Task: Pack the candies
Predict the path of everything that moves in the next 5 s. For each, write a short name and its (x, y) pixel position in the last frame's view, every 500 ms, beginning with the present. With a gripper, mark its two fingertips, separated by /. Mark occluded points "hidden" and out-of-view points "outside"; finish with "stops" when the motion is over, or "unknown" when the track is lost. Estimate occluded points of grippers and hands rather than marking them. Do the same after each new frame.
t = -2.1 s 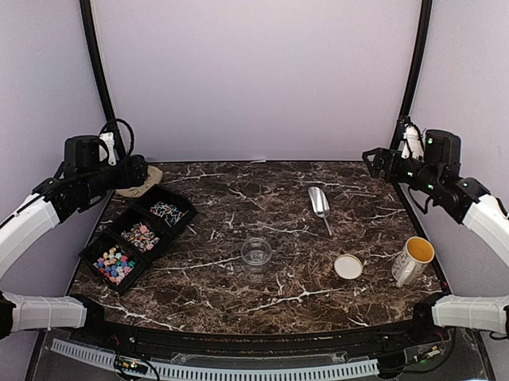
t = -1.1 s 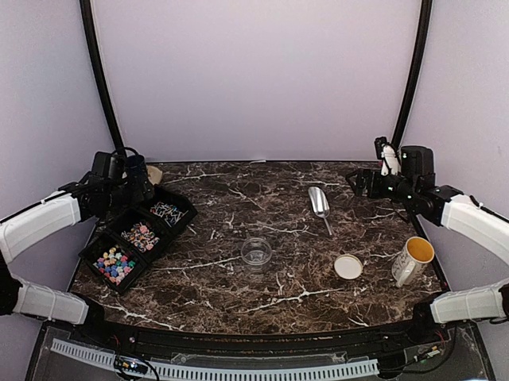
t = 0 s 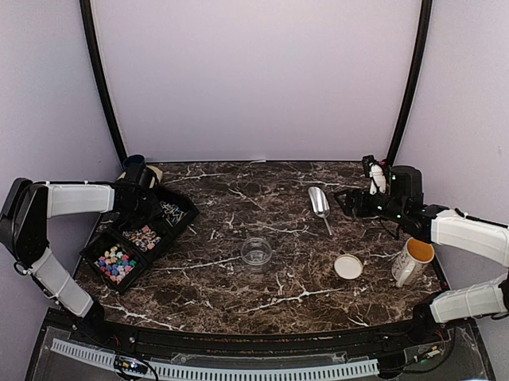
black three-compartment candy tray: (140, 236) (146, 232) (159, 224) (182, 215) (207, 208) (224, 204) (227, 204) (227, 204) (227, 204) (229, 206) (235, 211)
portion of colorful star candies: (115, 264) (115, 255) (123, 240) (143, 225) (170, 216) (185, 213) (188, 213) (188, 213) (188, 213) (190, 217) (198, 224)
robot's left gripper: (148, 221)/(161, 213) (155, 218)/(165, 212) (169, 213)/(177, 208) (195, 206)/(202, 202) (221, 199)/(229, 195) (239, 200)/(252, 192) (221, 165)/(246, 153) (162, 166)/(188, 156) (163, 183)/(186, 175) (173, 193)/(187, 185) (180, 203)/(197, 196)
robot's right gripper: (335, 195)/(358, 192) (334, 195)/(358, 192) (334, 194)/(357, 191) (333, 195)/(356, 192) (331, 197)/(354, 194) (330, 201)/(353, 197) (326, 206)/(349, 201) (318, 214)/(342, 205) (316, 216)/(341, 206) (319, 218)/(345, 209) (319, 224)/(345, 214)

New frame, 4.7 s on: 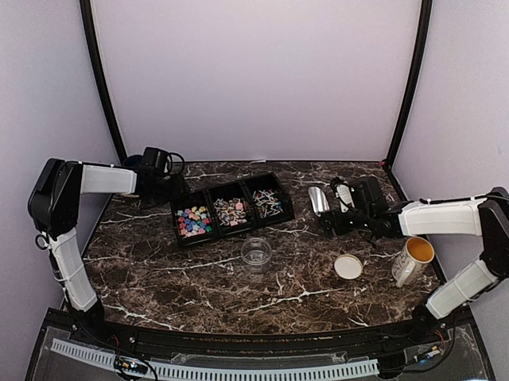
black three-compartment candy tray: (232, 209) (236, 212) (240, 215) stops
metal scoop: (320, 206) (320, 206) (320, 206) (317, 206) (318, 203) (301, 192) (276, 197) (253, 214) (249, 215) (245, 216) (242, 217)
portion of colorful star candies: (194, 221) (200, 226) (205, 230) stops
robot's left gripper: (175, 197)/(190, 189) (176, 204)/(198, 195) (157, 174)/(183, 163) (154, 174)/(180, 166) (163, 180)/(187, 173) (175, 178)/(196, 172) (192, 186)/(208, 181) (204, 192)/(216, 188) (217, 202)/(226, 199) (224, 208)/(230, 206) (227, 208)/(229, 207)
robot's right gripper: (319, 221)/(346, 212) (318, 225)/(343, 216) (318, 233)/(336, 225) (320, 230)/(328, 227) (327, 225)/(329, 224) (319, 205)/(322, 204) (294, 218)/(296, 215) (280, 231)/(282, 228) (275, 231)/(276, 229) (274, 232)/(275, 229) (271, 233)/(272, 230)

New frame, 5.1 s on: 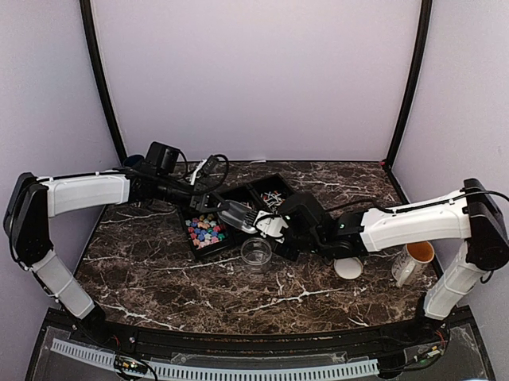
metal scoop: (242, 217) (242, 218) (247, 215) stops
robot's right gripper: (270, 234)/(272, 231) (269, 236)/(272, 229) (268, 242)/(285, 209) (271, 236)/(289, 203) (270, 229)/(282, 205) (268, 229)/(278, 209) (267, 231)/(276, 211) (264, 228)/(274, 207) (262, 227)/(270, 209) (266, 222)/(270, 213) (268, 223)/(269, 220)

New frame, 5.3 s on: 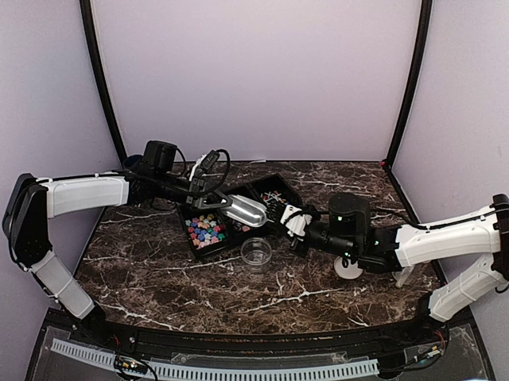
metal scoop: (248, 212) (247, 210) (247, 210) (248, 211) (248, 212) (253, 209) (268, 195) (280, 195) stops
portion of colorful star candies: (205, 230) (205, 230) (205, 230) (205, 230) (205, 230) (205, 230) (205, 230) (205, 230) (205, 230) (208, 229) (215, 227)
robot's left gripper: (231, 205)/(231, 204) (230, 204)/(230, 203) (230, 204)/(230, 204) (230, 204)/(231, 204) (230, 205)/(230, 204) (229, 205)/(233, 203) (204, 185)/(216, 185) (200, 195)/(214, 203) (197, 201)/(206, 210) (201, 209)/(204, 212) (203, 211)/(205, 212)
robot's right gripper: (268, 223)/(269, 220) (266, 223)/(269, 217) (267, 221)/(270, 215) (268, 220)/(271, 215) (267, 222)/(268, 220) (271, 221)/(272, 218) (287, 205)/(289, 203) (296, 208)/(298, 206) (300, 208)/(301, 206) (297, 211)/(299, 209) (296, 213)/(298, 211)

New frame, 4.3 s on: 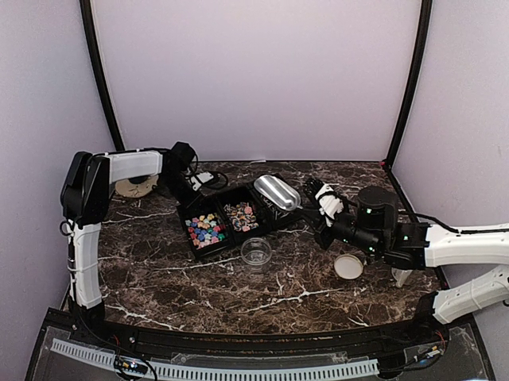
black three-compartment candy tray: (240, 215) (240, 210) (239, 205) (241, 205) (236, 203) (226, 202) (222, 205) (220, 208) (218, 211) (219, 203) (217, 201)
metal scoop: (281, 195) (278, 196) (276, 197) (268, 182) (260, 196) (248, 215) (236, 225) (224, 230) (212, 234) (208, 232) (208, 227)
portion of colorful star candies: (205, 230) (212, 228) (219, 226) (230, 226) (230, 224) (218, 225) (212, 229) (207, 232) (203, 236) (198, 228) (202, 225)
robot's left gripper: (199, 208)/(205, 213) (203, 211)/(204, 212) (206, 213)/(208, 213) (216, 223)/(217, 223) (209, 220)/(211, 220) (197, 217)/(199, 217) (195, 220)/(197, 220) (192, 222)/(194, 222) (189, 223)/(191, 224) (186, 217)/(188, 218) (185, 213)/(187, 214)
robot's right gripper: (298, 210)/(300, 208) (296, 212)/(298, 210) (293, 213)/(295, 211) (281, 186)/(283, 184) (276, 201)/(278, 199) (262, 219)/(263, 217) (250, 226)/(251, 223) (237, 234)/(238, 231) (222, 236)/(223, 234) stops

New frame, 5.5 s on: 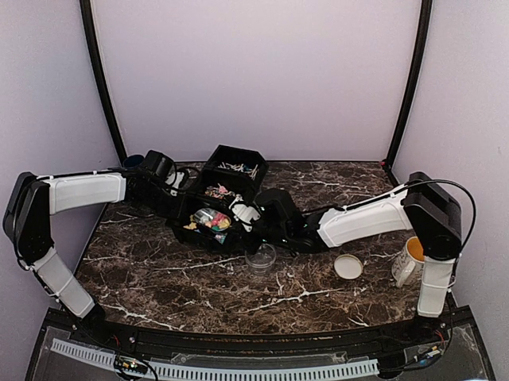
metal scoop: (215, 221) (232, 215) (259, 210) (274, 232) (279, 244) (278, 248) (276, 251) (274, 252) (269, 252) (266, 249) (275, 242)
clear round jar: (260, 257) (260, 257) (260, 257) (260, 257) (260, 257) (260, 257) (259, 257) (258, 258) (259, 258) (263, 255) (275, 247)
portion of colorful star candies: (215, 221) (233, 216) (261, 210) (275, 233) (280, 245) (276, 250) (266, 257) (258, 264) (259, 264) (264, 261) (274, 252)
robot's right gripper: (231, 230)/(232, 228) (247, 227)/(249, 225) (276, 222)/(278, 220) (296, 244)/(298, 241) (296, 251)/(297, 249) (297, 255)/(298, 252) (296, 253)/(297, 251) (295, 255)/(296, 253) (288, 253)/(289, 250) (286, 247)/(287, 244) (297, 238)/(298, 235)

